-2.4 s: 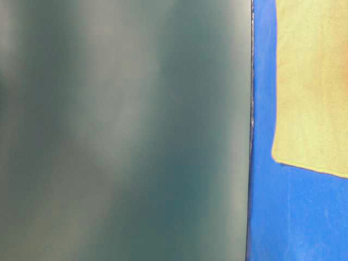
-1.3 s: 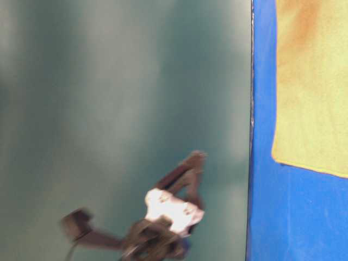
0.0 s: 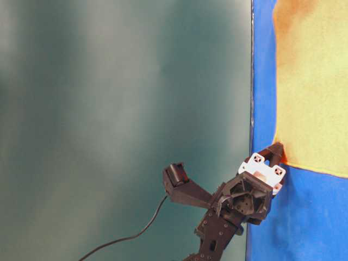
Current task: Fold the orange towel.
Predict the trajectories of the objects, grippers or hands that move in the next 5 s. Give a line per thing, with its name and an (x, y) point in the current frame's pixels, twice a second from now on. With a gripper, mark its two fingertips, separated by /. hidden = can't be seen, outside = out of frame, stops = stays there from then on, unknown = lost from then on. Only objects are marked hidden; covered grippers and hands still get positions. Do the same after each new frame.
orange towel: (314, 84) (307, 84) (302, 86) (323, 88) (328, 90) (334, 91) (334, 91) (334, 91) (334, 91) (333, 91) (327, 91)
robot's left gripper: (279, 146)/(280, 144) (254, 145)/(255, 144) (252, 151)/(253, 150) (295, 153)/(298, 153) (342, 173)/(345, 174) outside (315, 172)/(341, 177) (262, 159)/(279, 160) (315, 160)/(338, 157) (325, 156)/(340, 153) (334, 156)/(337, 155)

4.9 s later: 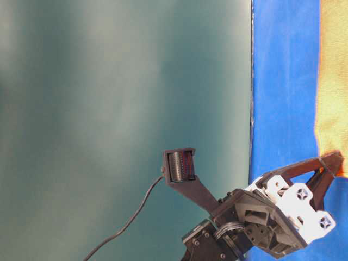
orange towel: (333, 91) (304, 90) (282, 89) (281, 56) (276, 32) (270, 16) (282, 3) (316, 21) (311, 50) (312, 56) (310, 69)
robot's left gripper: (334, 156)/(337, 156) (266, 157)/(268, 156) (228, 158)/(229, 157) (223, 100)/(224, 99) outside outside outside outside outside outside (325, 78)/outside
robot's right gripper: outside outside outside outside (190, 63)/(188, 58) (189, 72)/(187, 66) (187, 22)/(184, 16) (218, 59)/(215, 54) (239, 97)/(235, 92) (240, 101)/(235, 96) (247, 108)/(232, 94)

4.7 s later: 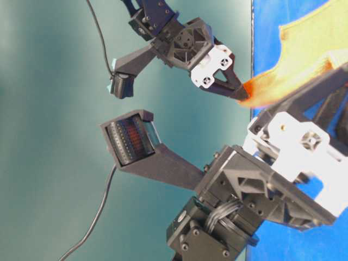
orange towel: (311, 58) (310, 75) (313, 74) (314, 73) (314, 73) (314, 73) (314, 74) (314, 76) (310, 78) (307, 74) (304, 70)
robot's left gripper: (345, 61)/outside (279, 106)/(305, 102) (217, 200)/(222, 213) (193, 234)/(192, 243) (190, 206)/(189, 208) (220, 146)/(228, 130) (273, 130)/(285, 113) (280, 119)/(281, 118) (257, 120)/(258, 119) (250, 122)/(251, 120) (250, 121)/(251, 120)
robot's right gripper: (242, 105)/(232, 92) (233, 102)/(219, 89) (191, 35)/(183, 31) outside outside (249, 29)/(241, 16) (290, 43)/(279, 29) (290, 44)/(286, 39) (262, 58)/(258, 54) (247, 54)/(243, 49) (252, 29)/(248, 26)

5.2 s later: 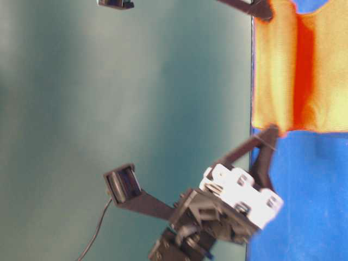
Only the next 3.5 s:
orange towel: (302, 69) (325, 66) (330, 66) stops
robot's left gripper: (272, 127)/(274, 127) outside outside (291, 144)/(320, 148) (184, 238)/(192, 259) outside outside outside
robot's right gripper: (273, 13)/(269, 12) outside outside outside outside outside outside outside

